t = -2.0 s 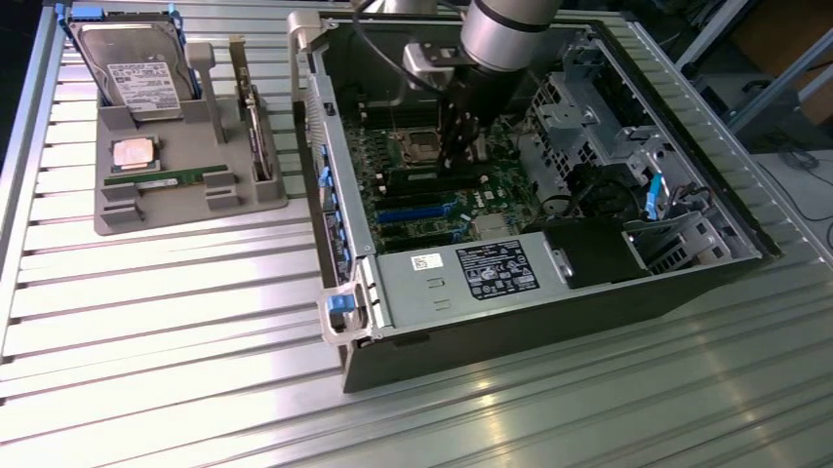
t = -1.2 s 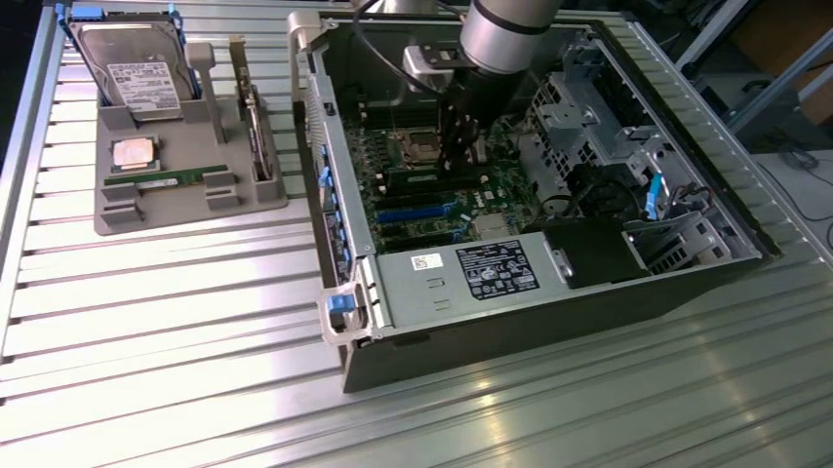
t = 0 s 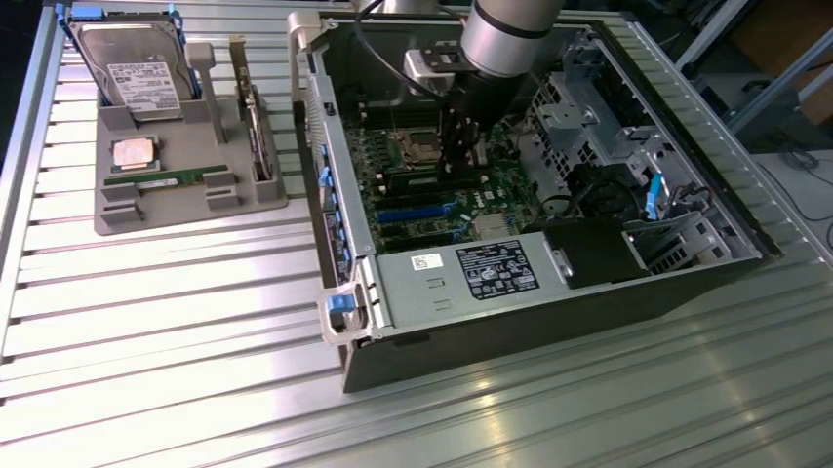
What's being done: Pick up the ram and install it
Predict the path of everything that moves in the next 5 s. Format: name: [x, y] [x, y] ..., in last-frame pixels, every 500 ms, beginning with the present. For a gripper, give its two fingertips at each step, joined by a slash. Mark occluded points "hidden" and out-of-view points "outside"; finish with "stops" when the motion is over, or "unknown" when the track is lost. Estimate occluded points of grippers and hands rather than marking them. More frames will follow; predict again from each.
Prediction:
black robot gripper: [444, 175]/[442, 172] [443, 175]/[442, 172] [442, 176]/[441, 172] [441, 177]/[440, 173] [443, 173]/[442, 169] [445, 169]/[443, 165] [450, 166]/[449, 162] [461, 164]/[460, 160] [472, 162]/[471, 159] [482, 159]/[481, 155] [495, 158]/[494, 154]

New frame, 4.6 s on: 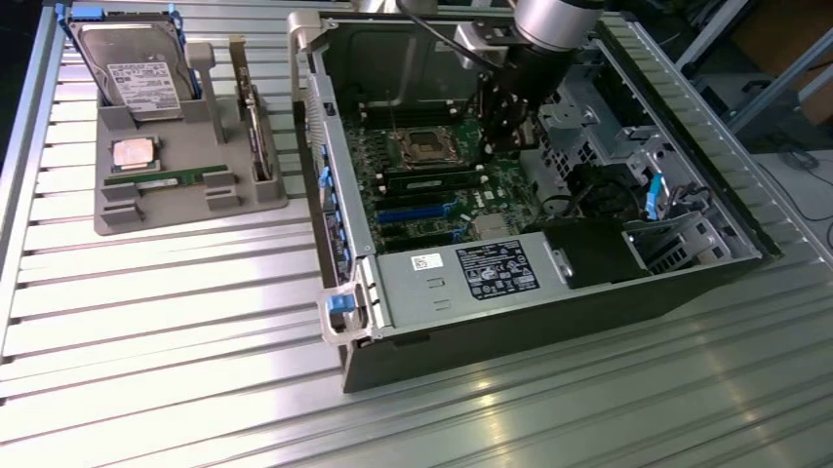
black robot gripper: [484, 159]/[483, 155] [498, 158]/[496, 154] [511, 156]/[510, 153] [520, 153]/[519, 149] [525, 149]/[524, 145] [531, 144]/[529, 140] [534, 140]/[533, 136] stops

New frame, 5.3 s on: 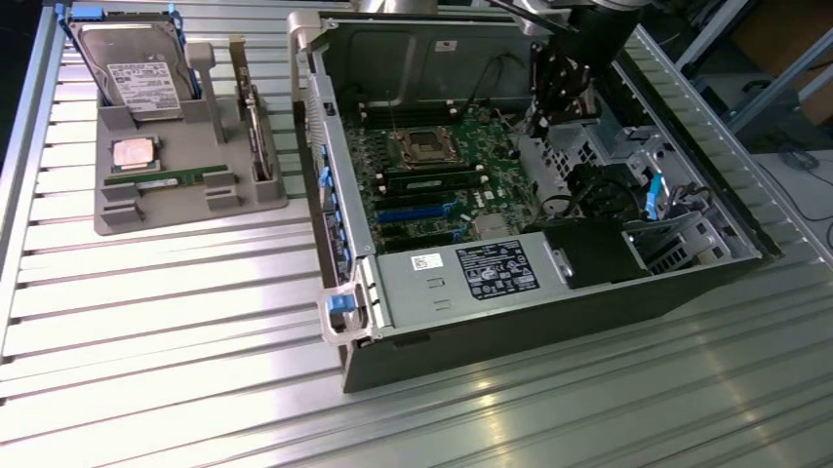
black robot gripper: [534, 135]/[532, 131] [526, 137]/[525, 133] [520, 139]/[519, 135] [513, 143]/[512, 139] [504, 148]/[502, 144] [500, 151]/[498, 148] [495, 156]/[494, 152] [491, 161]/[490, 157] [488, 164]/[486, 160] [484, 168]/[483, 164] [483, 171]/[481, 167]

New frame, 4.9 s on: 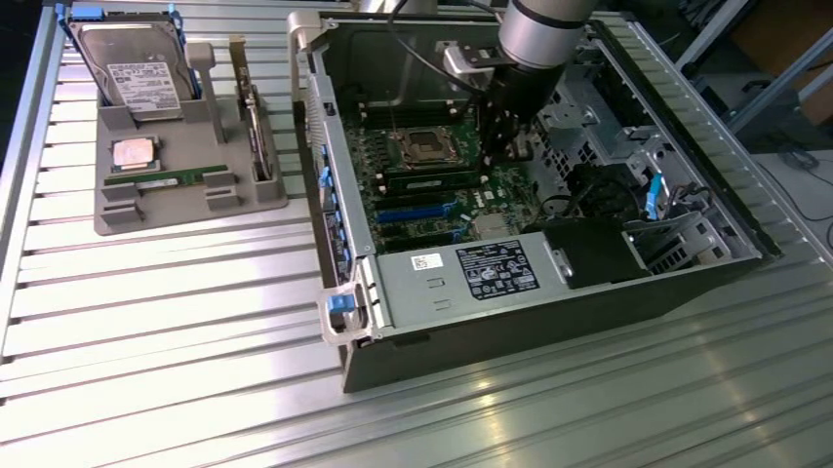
black robot gripper: [483, 170]/[482, 166] [482, 172]/[481, 168] [483, 170]/[481, 166] [480, 166]/[478, 162] [469, 166]/[467, 162] [456, 167]/[455, 163] [443, 168]/[442, 164] [427, 169]/[426, 165] [419, 169]/[417, 165] [412, 170]/[411, 166] [405, 170]/[404, 166]

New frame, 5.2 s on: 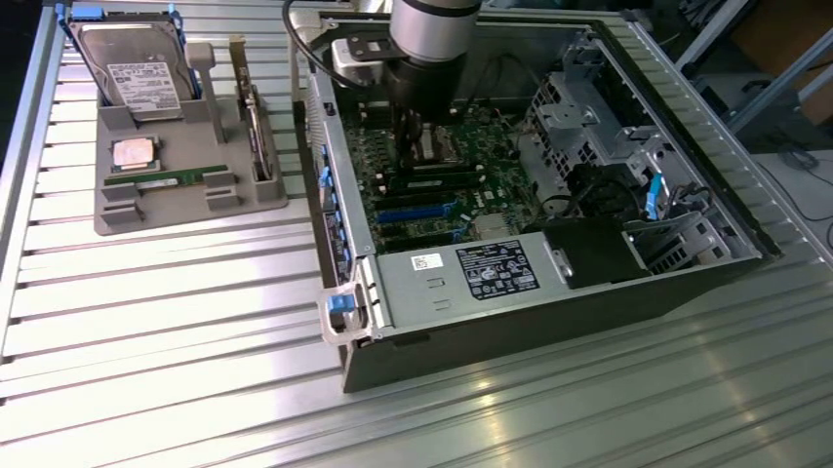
black robot gripper: [402, 170]/[401, 166] [400, 176]/[399, 172] [400, 180]/[399, 176] [402, 175]/[400, 171] [410, 172]/[409, 168] [423, 171]/[422, 168] [436, 170]/[435, 167] [450, 170]/[448, 166] [463, 169]/[462, 165] [476, 168]/[475, 164] [489, 167]/[488, 163]

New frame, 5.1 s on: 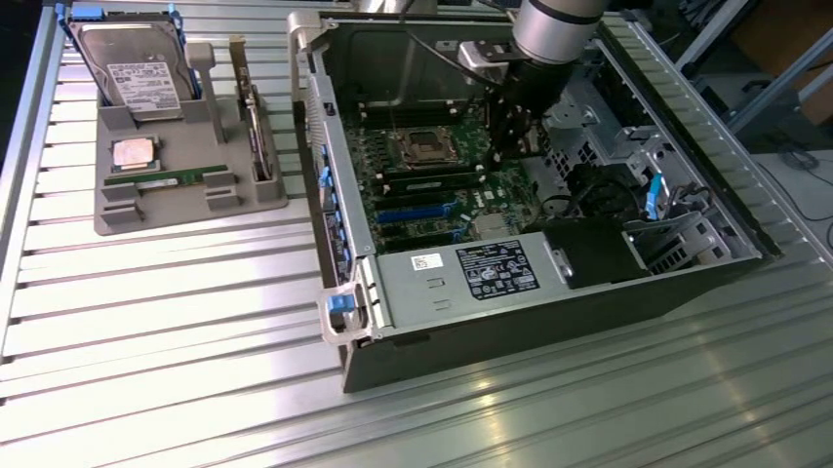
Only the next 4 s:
black robot gripper: [492, 166]/[491, 162] [504, 164]/[503, 160] [512, 156]/[510, 152] [517, 146]/[516, 142] [522, 136]/[521, 132] [527, 129]/[526, 125] stops

